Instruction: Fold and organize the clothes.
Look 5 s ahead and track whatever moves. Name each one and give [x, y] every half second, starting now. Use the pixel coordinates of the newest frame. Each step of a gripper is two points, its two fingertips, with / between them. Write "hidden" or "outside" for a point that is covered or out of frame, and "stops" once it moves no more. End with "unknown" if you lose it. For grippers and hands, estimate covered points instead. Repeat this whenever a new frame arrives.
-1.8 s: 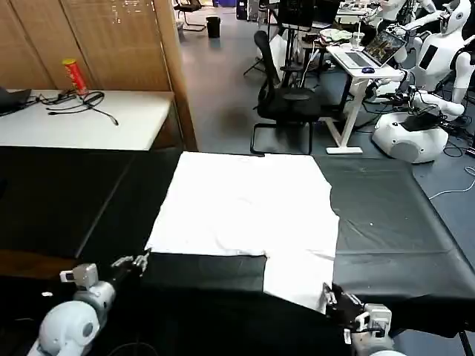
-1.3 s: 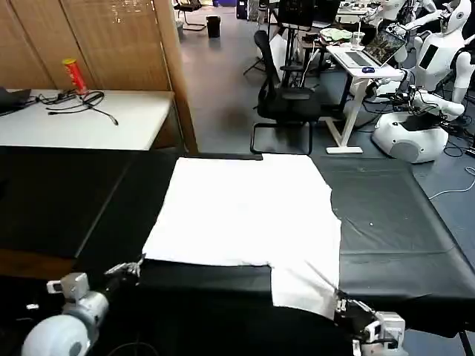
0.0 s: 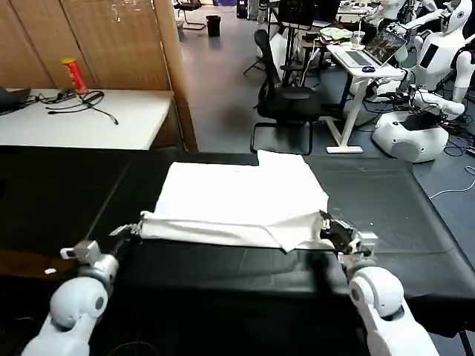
white T-shirt with logo: [246, 205] [245, 201] [245, 200] [245, 200] [245, 201] [244, 205] [242, 220] [241, 230] stops
robot's left gripper: [145, 216]/[145, 216] [151, 205]/[151, 205] [145, 205]/[167, 204] [139, 216]/[161, 214] [147, 229]/[155, 228] [151, 235]/[151, 235] [140, 254]/[140, 254] [123, 274]/[151, 276] [117, 275]/[145, 278] [124, 213]/[149, 212] [144, 184]/[165, 182]
robot's right gripper: [320, 203]/[320, 203] [315, 196]/[315, 196] [307, 204]/[330, 204] [317, 224]/[340, 222] [322, 235]/[330, 234] [332, 245]/[332, 245] [338, 261]/[338, 261] [321, 275]/[348, 271] [318, 254]/[346, 249] [307, 187]/[331, 184] [297, 169]/[318, 167]

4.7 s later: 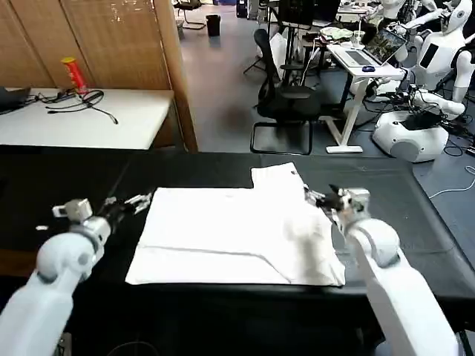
white T-shirt with logo: [240, 233] [240, 233] [240, 233] [242, 233] [242, 236] [241, 240] [241, 245] [240, 249] stops
robot's left gripper: [130, 195]/[153, 193] [147, 184]/[168, 182] [149, 188]/[169, 187] [165, 186]/[168, 186] [167, 184]/[167, 184] [161, 183]/[161, 183] [151, 202]/[151, 202] [151, 232]/[151, 232] [151, 245]/[151, 245] [138, 240]/[161, 248] [141, 225]/[166, 232]
robot's right gripper: [302, 175]/[324, 173] [294, 167]/[314, 167] [293, 174]/[313, 174] [301, 178]/[302, 178] [302, 167]/[302, 167] [318, 171]/[318, 171] [332, 195]/[332, 195] [328, 229]/[328, 229] [326, 241]/[326, 241] [316, 247]/[341, 240] [323, 226]/[349, 223]

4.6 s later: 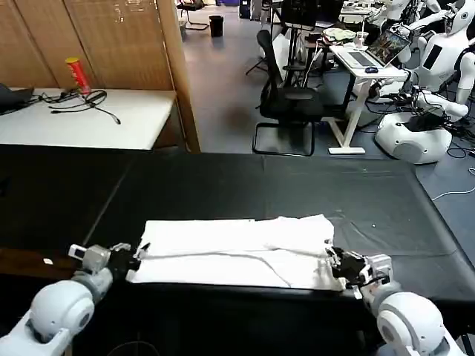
white T-shirt with logo: [238, 252] [238, 252] [238, 252] [238, 252] [237, 247] [236, 245] [235, 243] [234, 243] [234, 243] [231, 242] [219, 242]
robot's left gripper: [138, 240]/[162, 248] [142, 221]/[167, 226] [138, 222]/[160, 222] [148, 225]/[152, 225] [154, 218]/[154, 218] [140, 212]/[163, 214] [135, 208]/[159, 209] [133, 231]/[157, 231] [136, 236]/[158, 235] [140, 239]/[153, 238] [148, 240]/[148, 240]
robot's right gripper: [317, 245]/[342, 239] [321, 218]/[346, 217] [317, 211]/[340, 212] [319, 215]/[327, 216] [325, 211]/[325, 211] [309, 202]/[331, 203] [312, 204]/[336, 204] [313, 208]/[338, 208] stops

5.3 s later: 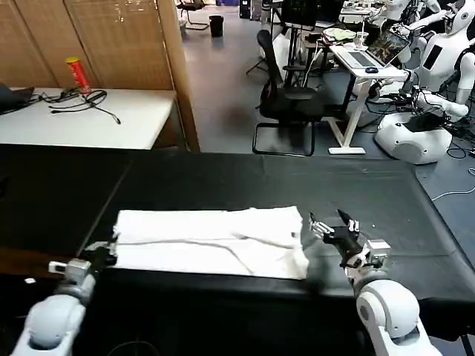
white T-shirt with logo: [212, 242] [167, 239] [185, 239] [203, 240] [210, 240] stops
robot's left gripper: [133, 235]/[133, 235] [81, 217]/[81, 217] [159, 220]/[159, 220] [227, 221]/[227, 221] [239, 219]/[239, 219] [241, 228]/[263, 231] [197, 211]/[220, 215] [173, 218]/[198, 222] [168, 223]/[193, 226] [164, 226]/[189, 229] [162, 228]/[188, 231]
robot's right gripper: [312, 207]/[338, 206] [309, 208]/[335, 207] [322, 214]/[348, 214] [327, 219]/[353, 220] [325, 218]/[351, 219] [309, 218]/[334, 216] [255, 226]/[277, 216] [226, 228]/[246, 214] [251, 210]/[272, 201] [245, 228]/[268, 216] [241, 261]/[261, 242]

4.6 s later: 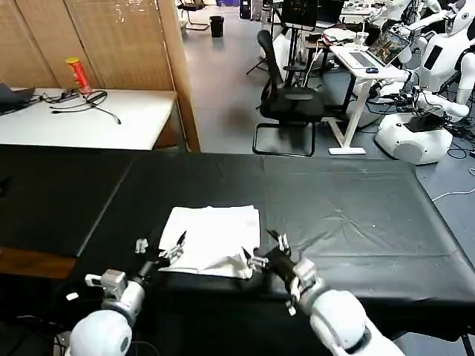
white T-shirt with logo: [212, 241] [212, 241] [212, 241] [212, 241] [212, 241] [212, 241] [171, 235] [122, 221] [145, 224] [180, 235] [188, 241]
robot's left gripper: [163, 227]/[189, 230] [162, 228]/[188, 231] [159, 229]/[185, 232] [153, 220]/[178, 221] [157, 226]/[178, 224] [169, 234]/[171, 233] [159, 229]/[159, 229] [93, 197]/[93, 197] [138, 197]/[138, 197] [208, 220]/[233, 233] [201, 210]/[227, 225]
robot's right gripper: [242, 237]/[264, 223] [238, 263]/[258, 244] [246, 256]/[246, 256] [242, 274]/[262, 255] [248, 261]/[273, 244] [248, 251]/[274, 235] [256, 243]/[283, 229] [270, 233]/[296, 221] [273, 235]/[299, 224] [256, 249]/[281, 241] [236, 258]/[259, 255]

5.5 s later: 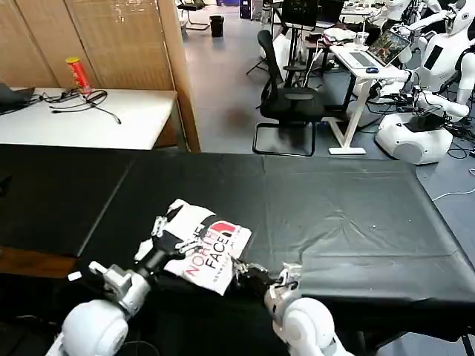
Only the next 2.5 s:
white T-shirt with logo: [197, 246] [231, 244] [253, 243] stops
robot's left gripper: [191, 210]/[217, 224] [182, 208]/[208, 221] [168, 211]/[195, 220] [164, 219]/[191, 225] [161, 240]/[188, 245] [152, 265]/[180, 269]
robot's right gripper: [235, 255]/[236, 255] [257, 246]/[257, 246] [291, 222]/[314, 218] [312, 230]/[338, 227] [334, 246]/[364, 245] [327, 294]/[359, 295]

